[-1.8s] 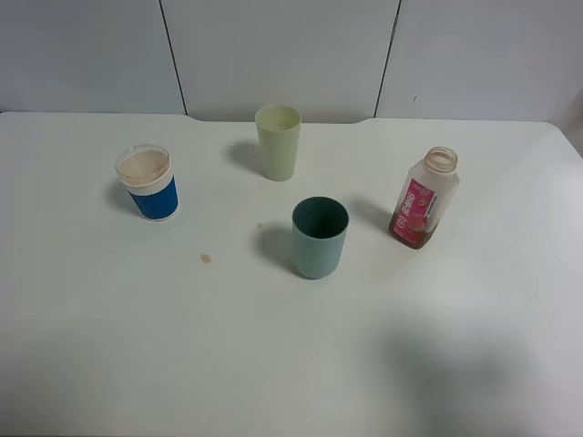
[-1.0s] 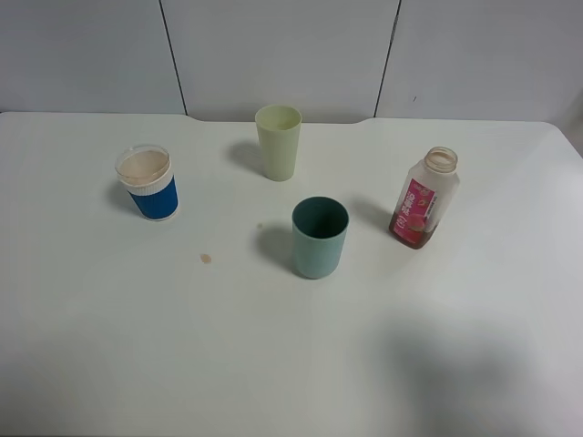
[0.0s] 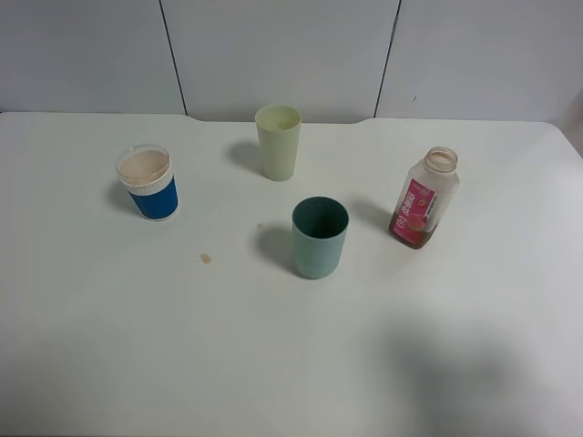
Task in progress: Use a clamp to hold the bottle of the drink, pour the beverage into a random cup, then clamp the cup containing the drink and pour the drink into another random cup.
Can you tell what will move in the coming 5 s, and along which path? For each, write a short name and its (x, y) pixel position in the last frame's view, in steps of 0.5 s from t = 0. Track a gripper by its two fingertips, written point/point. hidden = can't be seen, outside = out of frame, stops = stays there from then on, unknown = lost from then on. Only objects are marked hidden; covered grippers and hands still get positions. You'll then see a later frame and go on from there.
black robot gripper: outside outside outside outside outside outside outside (544, 190)/(581, 144) (505, 188)/(576, 140) (479, 205)/(549, 145) (455, 227)/(521, 172)

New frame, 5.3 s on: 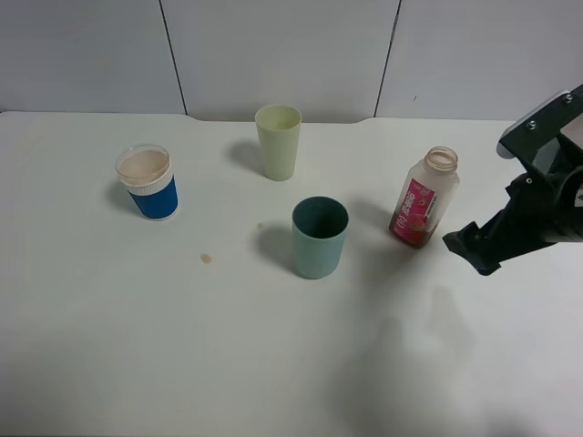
black robot gripper: (443, 239)/(507, 188) (448, 250)/(514, 203) (449, 244)/(515, 199) (437, 246)/(502, 204) (423, 244)/(483, 202) (407, 242)/(464, 199) (392, 235)/(452, 197) (387, 225)/(449, 190) (391, 208)/(450, 183) (396, 216)/(446, 199) (402, 213)/(449, 199)

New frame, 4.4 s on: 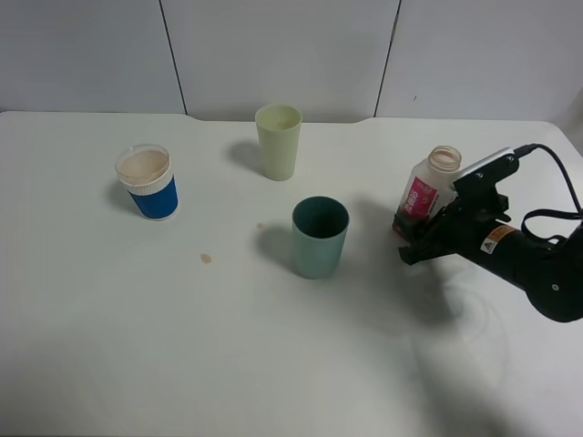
clear drink bottle with pink label: (428, 196) (432, 194) (435, 193) (432, 180) (425, 161) (418, 142) (400, 123) (380, 120) (371, 124) (377, 130) (385, 138)
black robot gripper: (395, 217)/(445, 198) (401, 214)/(449, 199) (407, 211)/(452, 200) (406, 199)/(450, 190) (398, 183)/(444, 172) (391, 166)/(437, 155) (377, 151)/(423, 137) (360, 148)/(405, 129) (353, 153)/(396, 129) (364, 159)/(402, 129) (376, 167)/(408, 132)

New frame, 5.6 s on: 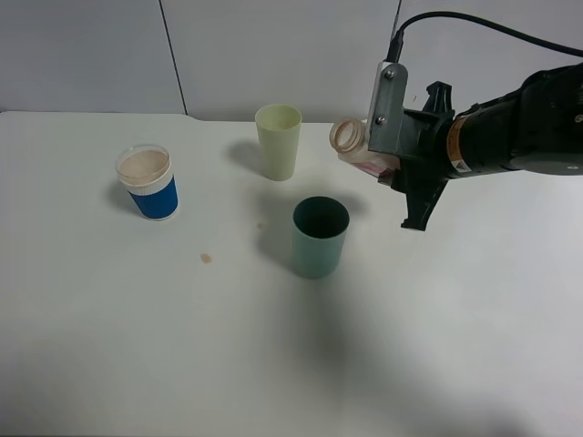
clear drink bottle with pink label: (383, 152) (384, 159) (386, 167) (385, 167) (383, 167) (387, 167) (390, 167) (386, 155) (386, 150) (389, 149) (385, 151)
black robot gripper: (380, 179)/(402, 139) (385, 186)/(399, 143) (391, 193)/(397, 147) (392, 192)/(393, 145) (392, 190)/(390, 143) (399, 190)/(392, 143) (403, 189)/(395, 142) (399, 179)/(390, 130) (400, 173)/(390, 124) (405, 171)/(391, 123) (402, 173)/(386, 125)

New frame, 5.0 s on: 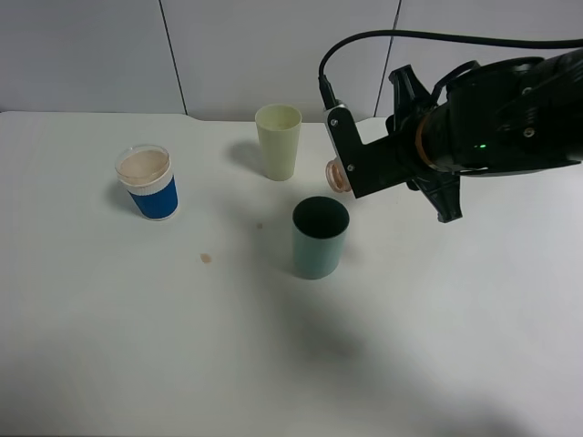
clear drink bottle with pink label: (385, 151) (381, 153) (379, 157) (384, 155) (389, 154) (387, 146) (386, 140) (385, 137) (381, 136) (379, 134) (376, 132)
black robot gripper: (403, 173)/(386, 125) (401, 175)/(382, 126) (400, 178)/(379, 130) (405, 176)/(384, 129) (411, 174)/(389, 127) (409, 166)/(387, 120) (408, 160)/(386, 113) (408, 156)/(384, 111) (405, 154)/(380, 108) (404, 152)/(377, 107) (402, 148)/(373, 105)

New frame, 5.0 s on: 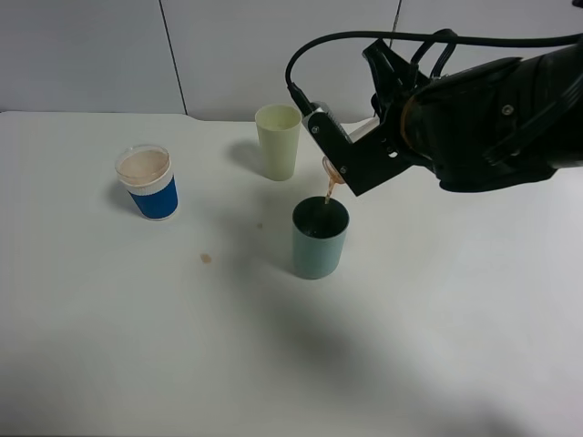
clear drink bottle with pink label: (376, 132) (364, 130) (360, 128) (357, 124) (353, 122) (352, 120) (351, 120) (353, 124) (358, 128) (366, 132) (375, 130)
black robot gripper: (402, 148)/(373, 105) (390, 145)/(359, 103) (387, 142)/(353, 101) (386, 137)/(349, 97) (382, 134)/(344, 95) (381, 132)/(343, 94) (379, 134)/(344, 94) (371, 146)/(355, 98) (361, 162)/(377, 110) (361, 163)/(390, 125) (363, 154)/(403, 127)

